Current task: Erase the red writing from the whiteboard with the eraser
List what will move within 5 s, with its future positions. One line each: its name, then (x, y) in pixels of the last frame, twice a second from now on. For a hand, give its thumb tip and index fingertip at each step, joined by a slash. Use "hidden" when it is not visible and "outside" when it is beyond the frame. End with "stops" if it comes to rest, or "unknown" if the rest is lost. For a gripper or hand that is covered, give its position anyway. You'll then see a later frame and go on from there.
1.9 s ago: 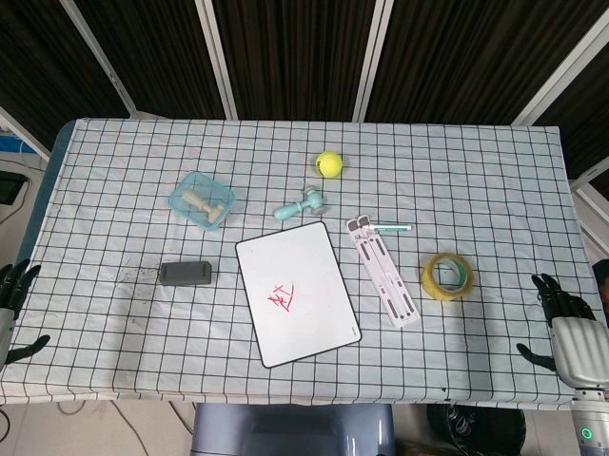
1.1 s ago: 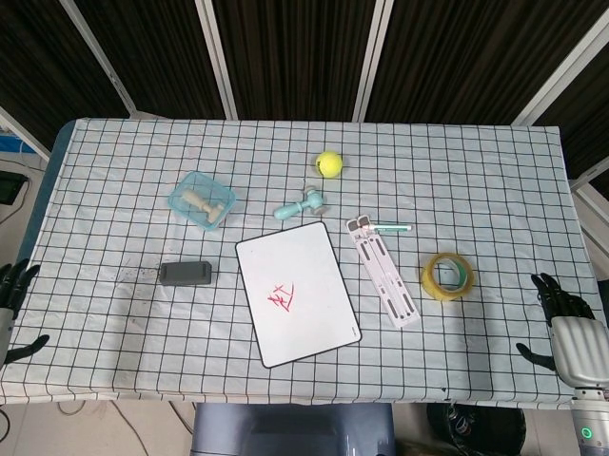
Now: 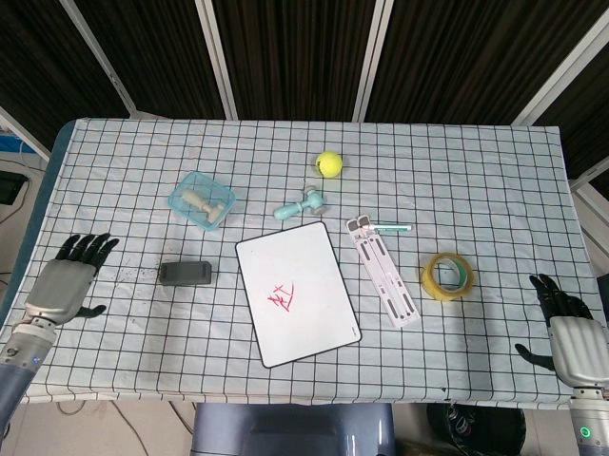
dark grey eraser: (186, 274) (186, 274) (186, 274) (186, 274) (186, 274) (185, 274) (185, 274) (209, 273) (251, 270) (273, 273) (284, 280)
left robot hand: (106, 308)/(119, 240) (140, 294)/(159, 235) (165, 297)/(186, 246) (176, 295)/(195, 254) (179, 291)/(195, 258) (180, 288)/(192, 259) (180, 287)/(192, 259) (201, 286)/(217, 260) (239, 281)/(262, 258) (262, 284)/(283, 262) (273, 290)/(295, 269)

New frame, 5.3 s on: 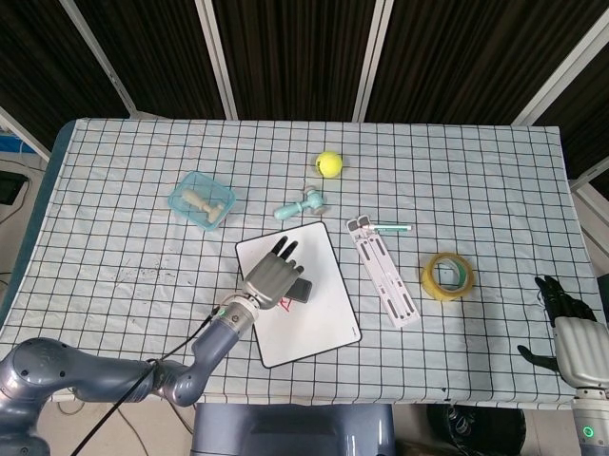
dark grey eraser: (285, 286) (280, 302) (283, 311) (294, 293) (290, 276) (287, 289) (273, 286) (234, 268) (186, 258) (171, 260) (172, 265)
left robot hand: (275, 295)/(298, 276) (269, 311)/(292, 290) (271, 318)/(298, 300) (284, 301)/(308, 282) (280, 286)/(303, 265) (277, 297)/(301, 277) (262, 295)/(286, 275) (223, 277)/(246, 255) (177, 270)/(198, 245) (163, 276)/(187, 242) (162, 285)/(193, 239)

